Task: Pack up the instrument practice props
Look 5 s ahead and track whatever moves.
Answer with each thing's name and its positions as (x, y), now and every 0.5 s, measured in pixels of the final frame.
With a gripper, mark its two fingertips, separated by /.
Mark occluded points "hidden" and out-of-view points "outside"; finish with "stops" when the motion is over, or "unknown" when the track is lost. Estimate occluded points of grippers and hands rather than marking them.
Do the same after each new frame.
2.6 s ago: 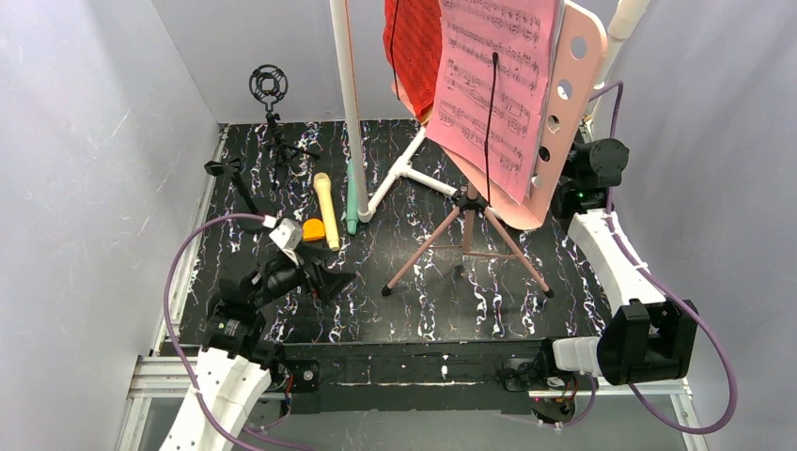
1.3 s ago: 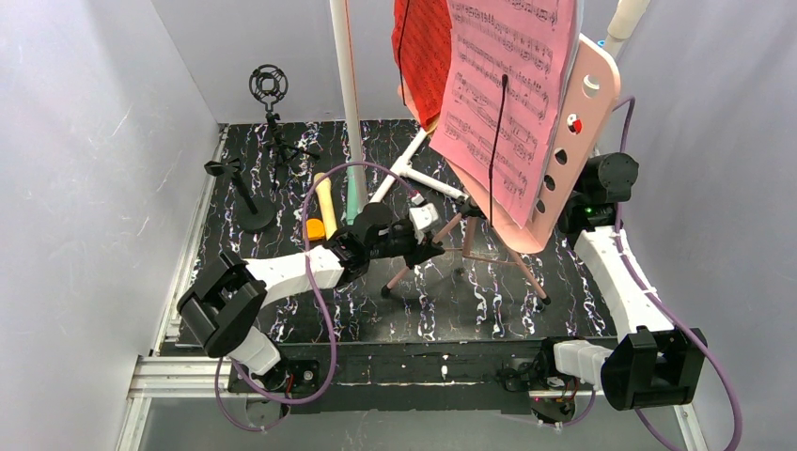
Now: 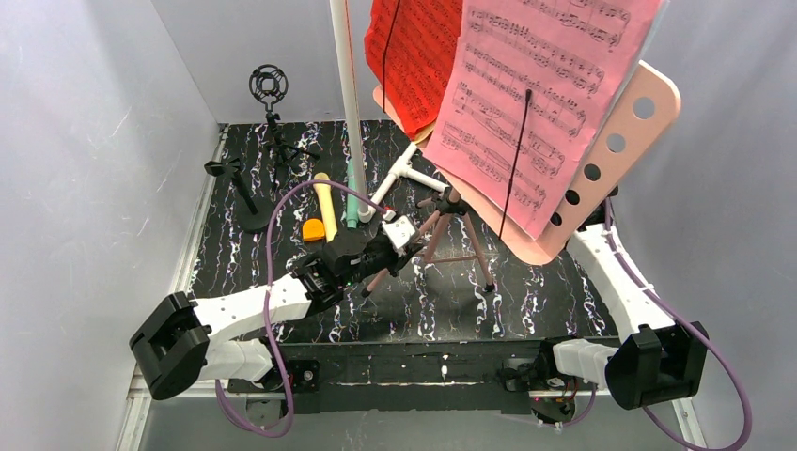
pink tripod music stand: (519, 135) (490, 137) (466, 138) (466, 138) (466, 138) (466, 138) (476, 135) (486, 131) (496, 127) stops
pink music sheet: (540, 102) (497, 108) (462, 111) (463, 110) (463, 110) (464, 110) (477, 105) (490, 101) (503, 96) stops
white music sheet: (540, 102) (497, 108) (464, 111) (464, 111) (464, 111) (465, 111) (477, 106) (489, 101) (501, 96) stops
white music sheet: (545, 100) (502, 106) (470, 110) (470, 110) (470, 110) (470, 110) (483, 104) (495, 98) (508, 93) stops
red music sheet: (415, 62) (394, 66) (380, 69) (380, 69) (380, 69) (380, 69) (384, 69) (387, 69) stops
robot's left gripper: (422, 240)/(424, 242) (423, 242)/(425, 244) (420, 243)/(422, 245) (407, 250)/(422, 268) (396, 250)/(417, 277) (367, 272)/(387, 293) (361, 284)/(381, 301) (361, 288)/(381, 304) (377, 262)/(397, 284) (392, 197)/(413, 218) (405, 151)/(427, 155)
robot's right gripper: (456, 173)/(456, 163) (444, 180)/(445, 171) (452, 193)/(456, 166) (464, 223)/(471, 190) (470, 258)/(479, 226) (470, 272)/(481, 245) (471, 261)/(483, 245) (485, 249)/(496, 239) (507, 238)/(519, 232) (497, 249)/(523, 228) (499, 253)/(524, 232)

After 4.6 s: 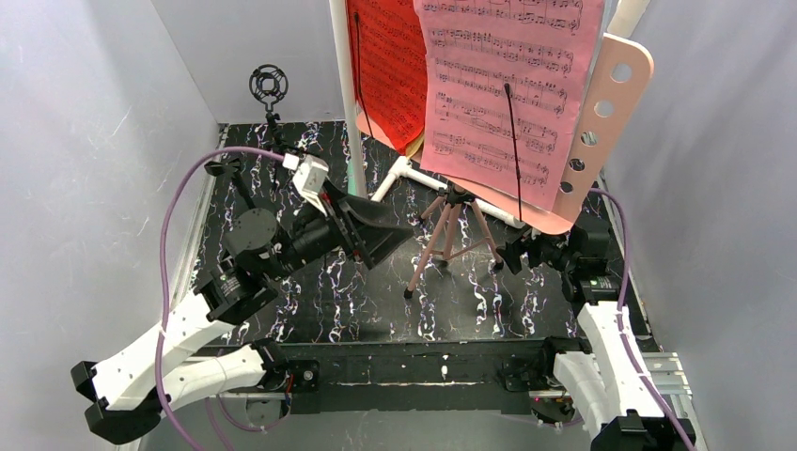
pink music sheet: (504, 96) (504, 96) (504, 96) (504, 96) (504, 96) (504, 96) (504, 96) (504, 96) (505, 96) (504, 98) (489, 102)
robot's left gripper: (392, 204)/(412, 228) (404, 153)/(426, 159) (418, 153)/(435, 153) (422, 157)/(434, 158) (425, 157)/(432, 158) (430, 156)/(435, 157) (426, 158)/(433, 158) (433, 160)/(437, 161) (434, 153)/(440, 153) (444, 152)/(444, 152) (416, 158)/(416, 158)

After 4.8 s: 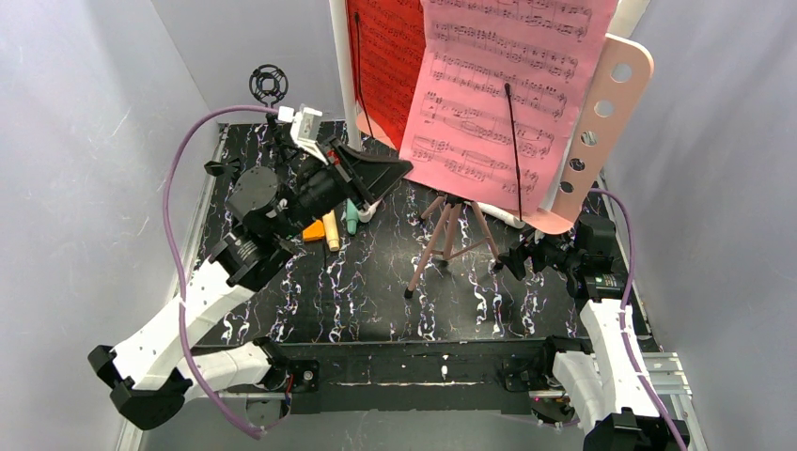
pink music sheet: (501, 101) (465, 106) (426, 124) (403, 214) (334, 303) (313, 286) (286, 253) (271, 241) (267, 259) stops
robot's left gripper: (409, 161)/(409, 161) (380, 171)/(380, 171) (349, 185)/(349, 185) (318, 225)/(318, 225) (290, 262)/(290, 262) (270, 257)/(270, 257) (258, 264)/(258, 264) (246, 273)/(246, 273) (226, 308)/(247, 280) (260, 278)/(286, 252) (321, 261)/(341, 260)

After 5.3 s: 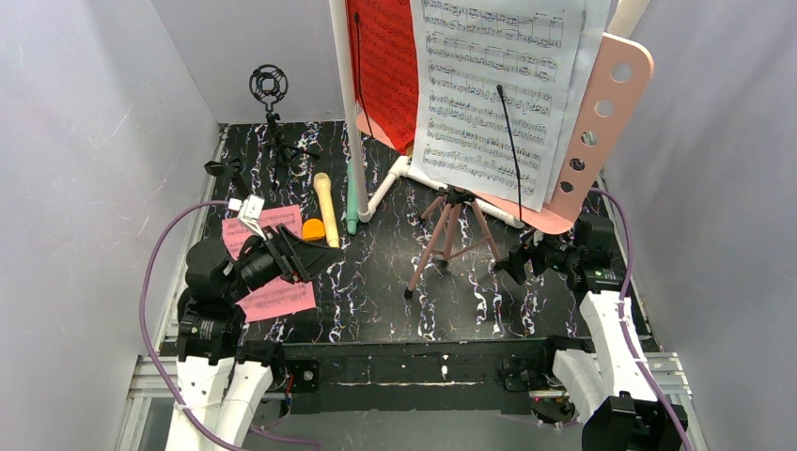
robot's left gripper: (328, 247)/(343, 251) (337, 208)/(348, 217) (363, 193)/(375, 207) (384, 183)/(397, 201) (398, 181)/(413, 199) (401, 173)/(417, 189) (398, 155)/(418, 168) (415, 141)/(430, 149) (419, 143)/(424, 146) (426, 145)/(426, 146) (433, 147)/(433, 147)

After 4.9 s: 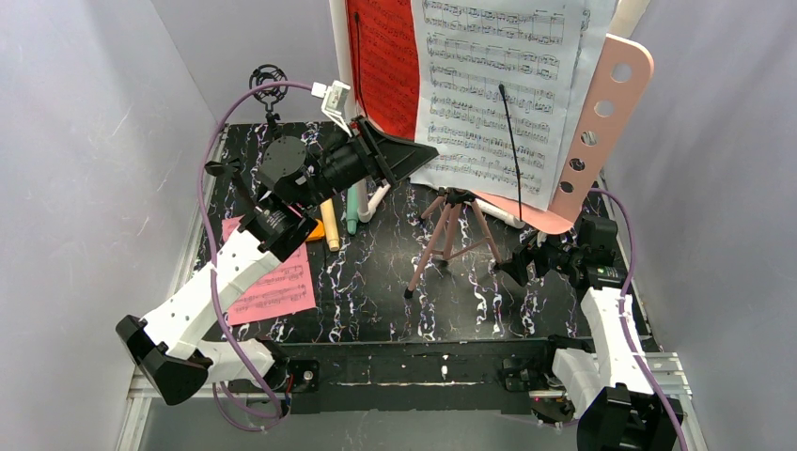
white music sheet: (493, 96) (489, 100) (481, 104) (462, 109) (439, 118) (416, 139) (384, 188) (346, 229) (308, 237) (270, 244) (264, 248)
robot's left gripper: (431, 146)/(435, 149) (421, 143)/(422, 144) (406, 149)/(406, 149) (381, 157)/(381, 157) (365, 169)/(365, 169) (341, 186)/(341, 186) (314, 221)/(314, 221) (288, 257)/(288, 257) (263, 272)/(263, 272) (238, 273)/(238, 273) (222, 288)/(247, 263)

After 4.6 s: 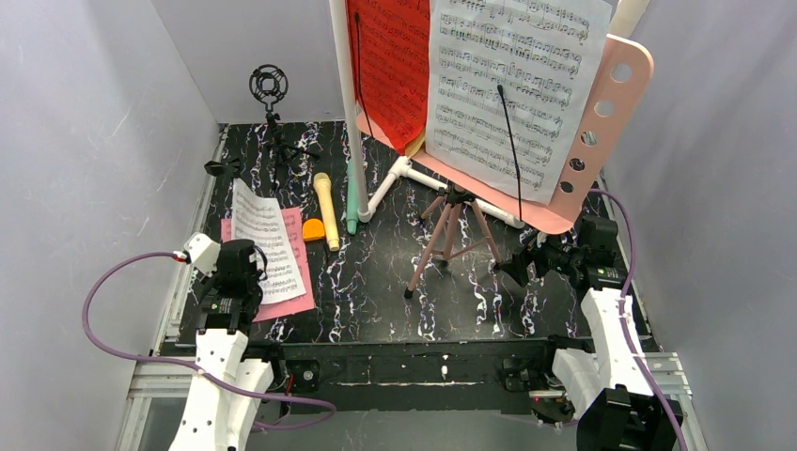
robot's left gripper: (238, 272)/(238, 272) (222, 288)/(247, 263) (226, 286)/(255, 258) (253, 265)/(284, 245) (302, 247)/(327, 242) (340, 212)/(353, 223) (396, 159)/(411, 181) (409, 129)/(429, 146) (418, 122)/(436, 137) (424, 120)/(437, 133) (427, 119)/(440, 132)

